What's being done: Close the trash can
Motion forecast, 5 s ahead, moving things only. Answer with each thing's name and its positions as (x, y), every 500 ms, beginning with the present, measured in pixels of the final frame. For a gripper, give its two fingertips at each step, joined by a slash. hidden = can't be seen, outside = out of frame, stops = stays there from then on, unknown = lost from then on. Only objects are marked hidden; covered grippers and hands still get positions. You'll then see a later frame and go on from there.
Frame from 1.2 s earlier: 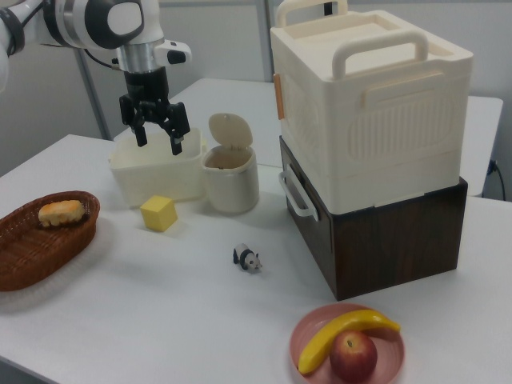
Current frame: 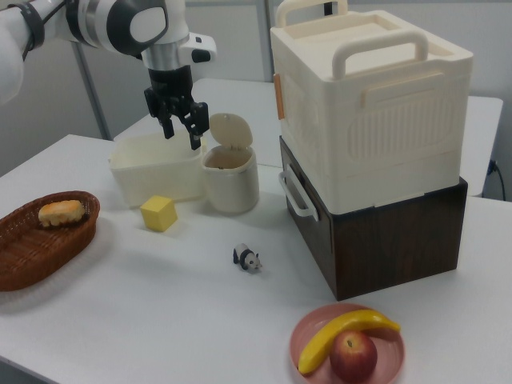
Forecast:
gripper: (199, 148)/(173, 138) (207, 113)/(196, 110) (233, 104)/(224, 101) (236, 107)/(228, 104) (230, 109)/(228, 109) (232, 108)/(231, 108) (231, 108)/(229, 108) (229, 103)/(228, 102) (225, 111)/(223, 110) (235, 113)/(233, 112) (252, 136)/(251, 136)

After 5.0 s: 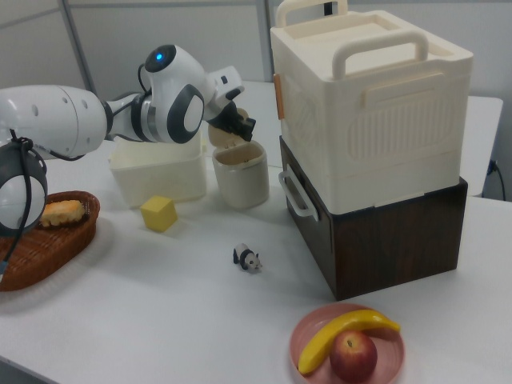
small white trash can: (239, 163) (239, 163) (239, 163) (239, 164) (240, 167) (241, 174) (247, 176) stops
gripper: (252, 138)/(251, 138) (254, 114)/(252, 114) (225, 106)/(223, 105) (220, 111)/(218, 111) (238, 122)/(236, 122) (242, 147)/(241, 146) (254, 154)/(253, 154) (252, 155)/(251, 155) (252, 156)/(251, 156) (250, 155)/(250, 155) (238, 142)/(237, 142)

